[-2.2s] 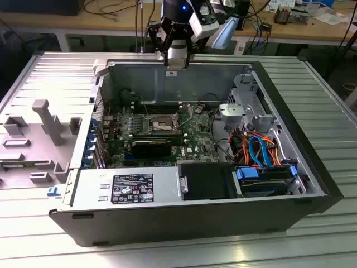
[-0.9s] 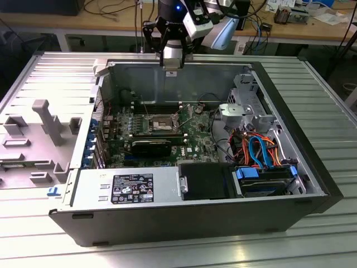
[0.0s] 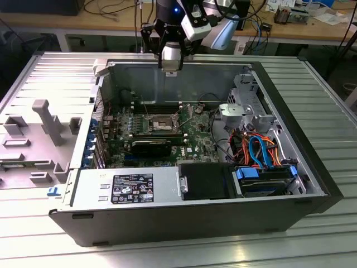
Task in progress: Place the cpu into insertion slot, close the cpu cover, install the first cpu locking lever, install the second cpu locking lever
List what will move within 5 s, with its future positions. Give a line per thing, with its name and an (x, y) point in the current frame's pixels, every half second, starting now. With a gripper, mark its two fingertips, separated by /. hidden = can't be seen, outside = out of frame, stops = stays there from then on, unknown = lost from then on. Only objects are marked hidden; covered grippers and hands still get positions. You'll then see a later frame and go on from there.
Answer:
silver CPU chip: (170, 66) (170, 67) (170, 68) (170, 68) (170, 68) (170, 69) (170, 70) (170, 71) (170, 72) stops
gripper: (179, 67)/(161, 67) (178, 69)/(161, 68) (178, 69)/(161, 69) (178, 70)/(161, 69) (178, 70)/(161, 69) (178, 71)/(161, 70) (178, 72)/(161, 71) (178, 73)/(160, 72) (178, 74)/(160, 73) (178, 75)/(160, 75) (178, 77)/(160, 76)

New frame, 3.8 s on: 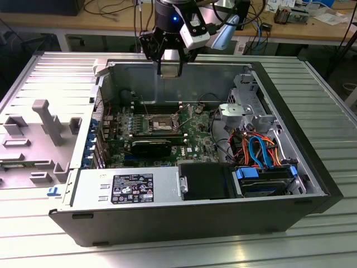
silver CPU chip: (170, 71) (169, 73) (169, 74) (169, 75) (169, 76) (169, 77) (168, 78) (168, 79) (168, 81) (168, 83) (168, 84)
gripper: (178, 73)/(160, 73) (178, 75)/(160, 74) (178, 76)/(160, 76) (178, 77)/(160, 77) (178, 78)/(160, 77) (177, 79)/(160, 78) (177, 80)/(159, 79) (177, 81)/(159, 80) (177, 83)/(159, 82) (177, 84)/(159, 84) (176, 86)/(159, 85)

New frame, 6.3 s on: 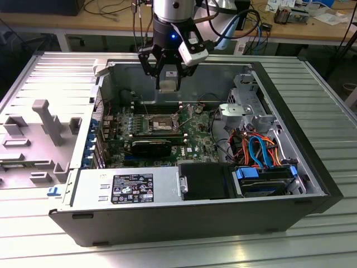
silver CPU chip: (168, 86) (168, 87) (168, 88) (167, 89) (167, 90) (167, 91) (167, 92) (167, 93) (167, 94) stops
gripper: (176, 88)/(159, 87) (176, 88)/(159, 88) (176, 89)/(159, 89) (176, 90)/(159, 90) (176, 91)/(159, 91) (176, 92)/(159, 91) (176, 93)/(159, 92) (176, 94)/(159, 94) (175, 95)/(158, 95) (174, 96)/(157, 96) (174, 98)/(157, 98)

